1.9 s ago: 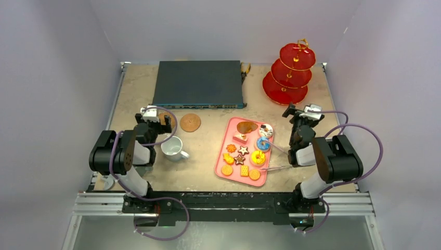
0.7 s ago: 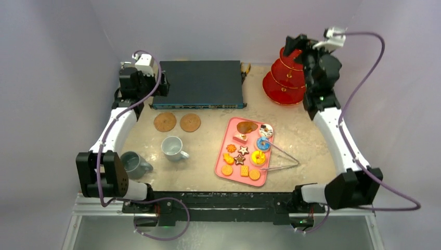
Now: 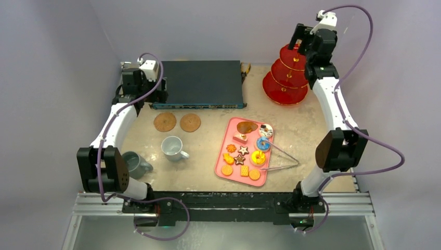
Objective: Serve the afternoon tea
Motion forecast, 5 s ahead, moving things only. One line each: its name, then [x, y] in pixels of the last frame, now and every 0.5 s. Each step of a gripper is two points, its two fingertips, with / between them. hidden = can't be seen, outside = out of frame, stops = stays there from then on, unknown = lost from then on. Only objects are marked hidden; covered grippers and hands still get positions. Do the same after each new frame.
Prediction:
red three-tier cake stand: [289, 75] [289, 74] [287, 71] [281, 70] [260, 66] [247, 67] [235, 68] [227, 69] [220, 72] [215, 73] [215, 73]
robot's right gripper: [293, 37]/[315, 41] [300, 39]/[319, 43] [303, 43]/[305, 43] [291, 43]/[292, 43] [273, 18]/[274, 18] [254, 22]/[255, 22] [238, 25]/[239, 25] [228, 28]/[229, 27] [218, 35]/[219, 35] [213, 38]/[214, 38] [207, 41]/[227, 32]

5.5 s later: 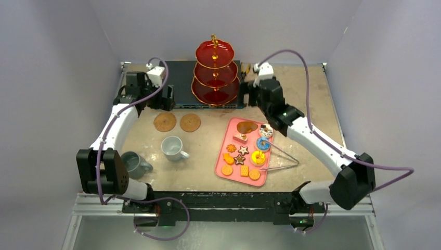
pink-tipped metal tongs: [279, 158] [279, 158] [279, 158] [273, 161] [257, 157] [253, 149] [236, 144] [227, 140] [227, 139] [229, 136] [224, 134]
robot's left gripper: [158, 100]/[176, 105] [171, 103]/[187, 112] [170, 99]/[186, 109] [168, 97]/[185, 106] [168, 96]/[185, 106] [185, 100]/[199, 112] [209, 103]/[205, 128] [218, 126]/[206, 144] [210, 128]/[203, 137] [205, 134]/[204, 135] [199, 141]/[199, 143]
robot's right gripper: [238, 93]/[259, 89] [260, 127]/[279, 129] [265, 137]/[278, 139] [266, 141]/[274, 142] [270, 138]/[270, 138] [269, 126]/[269, 126] [242, 112]/[242, 112] [227, 112]/[227, 112] [226, 115]/[226, 115] [226, 109]/[226, 109] [218, 103]/[237, 96]

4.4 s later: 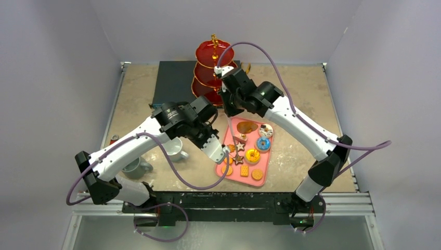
pink-tipped metal tongs: [229, 137] [225, 134] [222, 132] [219, 130] [220, 130] [220, 127] [220, 127] [220, 124] [211, 115] [209, 112] [209, 110]
pink tray of pastries: [245, 151] [245, 151] [245, 151] [245, 151] [245, 151] [241, 145] [246, 143] [247, 143] [248, 142] [248, 142] [243, 142]
pink layered cake slice: [240, 138] [240, 138] [240, 138] [240, 138] [240, 138] hidden hidden hidden [245, 128] [245, 128] hidden
robot's left gripper: [205, 133]/[204, 134] [199, 141]/[199, 143] [201, 142]/[200, 144] [197, 141]/[196, 143] [197, 140]/[196, 142] [196, 138]/[196, 140] [196, 137]/[196, 138] [197, 135]/[197, 136] [191, 128]/[191, 129] [188, 124]/[188, 126] [188, 123]/[188, 125]
robot's right gripper: [226, 111]/[226, 111] [216, 107]/[235, 100] [232, 116]/[248, 114] [222, 131]/[232, 128] [218, 140]/[224, 139] [219, 136]/[219, 136] [231, 125]/[231, 125] [221, 117]/[232, 121] [213, 153]/[222, 150] [216, 163]/[221, 160] [209, 153]/[209, 153]

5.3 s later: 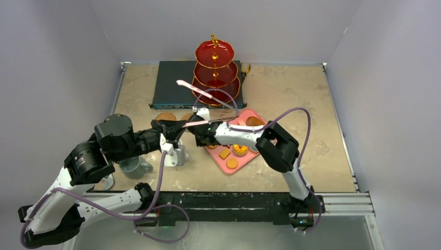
pink-tipped metal tongs: [209, 110] [209, 110] [210, 111] [213, 113] [223, 121] [234, 127] [239, 126] [239, 124] [238, 121] [236, 118] [238, 117]
pink tray of pastries: [238, 141] [237, 135] [237, 131] stops
robot's left gripper: [189, 122]/[189, 124] [187, 122]/[188, 124] [189, 122]/[189, 124] [190, 125]/[190, 126] [198, 138]/[198, 140] [215, 148]/[215, 150] [218, 148]/[218, 150] [220, 147]/[220, 149] [221, 144]/[221, 146] [222, 141]/[222, 143] [223, 139]/[223, 141]
robot's right gripper: [203, 141]/[203, 141] [202, 121]/[202, 121] [203, 117]/[204, 117] [199, 114]/[211, 116] [211, 126]/[222, 110] [235, 152]/[241, 124] [230, 145]/[237, 118] [234, 136]/[242, 109] [230, 140]/[233, 111] [230, 138]/[231, 108] [232, 138]/[229, 108]

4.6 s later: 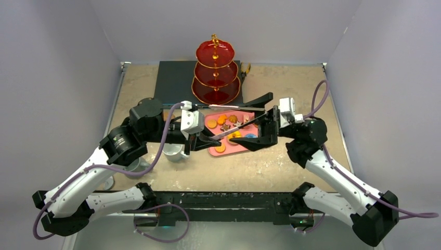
pink-tipped metal tongs: [236, 117] [238, 117] [240, 116] [242, 115] [241, 115] [239, 114] [237, 113] [235, 113] [234, 114] [233, 115] [235, 108]
robot's left gripper: [221, 141]/[222, 143] [223, 139]/[223, 141] [224, 140]/[224, 142] [224, 141]/[224, 142] [223, 139]/[223, 141] [222, 139]/[222, 141] [222, 139]/[222, 141] [219, 134]/[219, 136] [220, 132]/[220, 134] [219, 132]/[219, 134] [210, 105]/[218, 134]
robot's right gripper: [231, 138]/[231, 109] [231, 137]/[229, 107] [228, 131]/[225, 102] [228, 132]/[226, 103] [226, 128]/[227, 100] [224, 129]/[225, 102] [223, 130]/[223, 103] [222, 128]/[221, 107] [222, 127]/[222, 110] [222, 127]/[221, 111] [223, 116]/[225, 103]

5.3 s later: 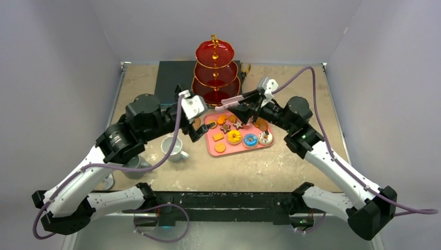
pink-tipped metal tongs: [239, 101] [245, 109] [251, 118] [251, 119] [250, 115] [245, 100] [242, 92] [240, 89] [239, 89] [241, 91] [245, 120]
pink layered cake slice: hidden hidden [247, 119] [247, 119] [245, 115] [238, 99] [235, 90] [232, 87] [228, 87] [221, 93] [221, 93]
robot's left gripper: [202, 97]/[215, 123] [195, 93]/[210, 113] [182, 85]/[200, 102] [170, 77]/[189, 90] [162, 76]/[181, 87] [163, 77]/[182, 87] [161, 74]/[180, 84] stops
robot's right gripper: [228, 106]/[235, 96] [238, 111]/[248, 104] [245, 115]/[256, 111] [244, 119]/[253, 116] [247, 116]/[253, 114] [241, 93]/[247, 91] [236, 91]/[242, 89] [234, 87]/[240, 86] [231, 86]/[239, 84] [234, 90]/[242, 88] [238, 117]/[247, 113]

